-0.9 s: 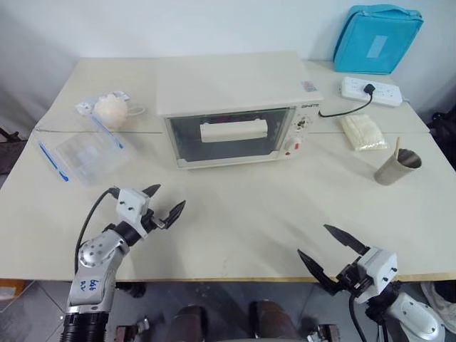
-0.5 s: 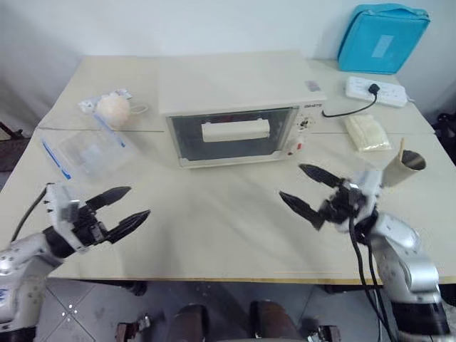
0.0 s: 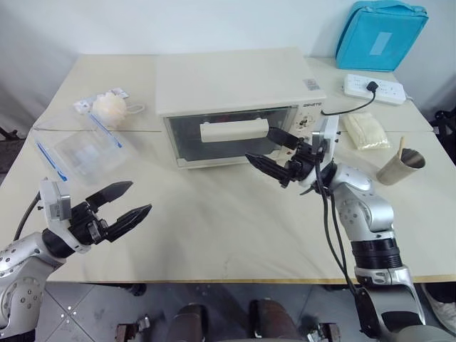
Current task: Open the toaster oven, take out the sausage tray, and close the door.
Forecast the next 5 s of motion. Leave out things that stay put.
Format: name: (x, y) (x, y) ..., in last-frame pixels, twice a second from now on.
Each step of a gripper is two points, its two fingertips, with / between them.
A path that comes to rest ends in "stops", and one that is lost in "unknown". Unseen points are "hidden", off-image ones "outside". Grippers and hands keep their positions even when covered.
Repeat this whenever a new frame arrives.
glass toaster oven door with white handle: (229, 137) (232, 148) (234, 160) (235, 176) (236, 192) (235, 192) (233, 191) (232, 191) stops
left gripper: (133, 182)/(152, 205) (153, 165)/(164, 178) (173, 148)/(175, 151) (189, 167)/(191, 169) (199, 190)/(202, 192) (162, 185)/(179, 201) (169, 161)/(188, 183) (181, 139)/(201, 162) (185, 134)/(204, 158) (185, 135)/(205, 158) (191, 127)/(208, 150)
right gripper: (262, 130)/(245, 154) (259, 149)/(248, 181) (256, 168)/(250, 208) (275, 156)/(261, 193) (296, 136)/(272, 170) (261, 120)/(246, 145) (249, 123)/(243, 136) (241, 130)/(241, 134) (244, 137)/(243, 142) (247, 133)/(246, 141) (247, 136)/(247, 142)

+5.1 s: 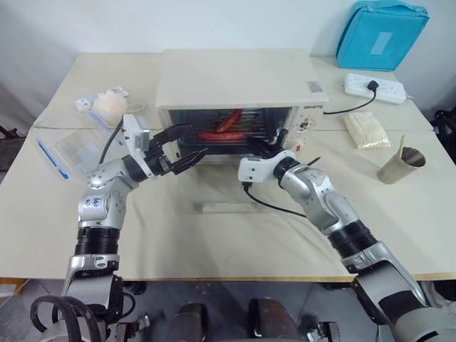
glass toaster oven door with white handle: (230, 188) (229, 186) (229, 187) (228, 186) (228, 186) (228, 186) (228, 186) (229, 183) (232, 164) (236, 149) (240, 134)
metal baking tray: (225, 126) (231, 155) (239, 167) (229, 175) (224, 178) (179, 185) (141, 213) (93, 206) (134, 206) (186, 210) (237, 213)
long red sausage: (220, 136) (226, 172) (234, 184) (227, 191) (225, 196) (188, 202) (157, 224) (116, 212) (150, 217) (191, 226) (232, 234)
red sausage: (229, 120) (235, 151) (243, 162) (232, 167) (229, 170) (204, 183) (167, 200) (118, 188) (158, 197) (205, 211) (252, 225)
left gripper: (192, 125)/(209, 148) (192, 121)/(209, 143) (168, 150)/(180, 154) (200, 168)/(196, 175) (199, 177)/(197, 182) (155, 189)/(152, 194) (121, 225)/(122, 231) (80, 227)/(81, 232) (118, 219)/(118, 224) (165, 213)/(163, 218) (212, 207)/(207, 212)
right gripper: (247, 138)/(247, 143) (252, 175)/(254, 180) (262, 186)/(264, 191) (255, 188)/(258, 193) (253, 190)/(256, 194) (289, 184)/(282, 208) (294, 197)/(294, 200) (274, 194)/(274, 197) (296, 193)/(291, 204) (325, 205)/(313, 226) (353, 217)/(335, 248)

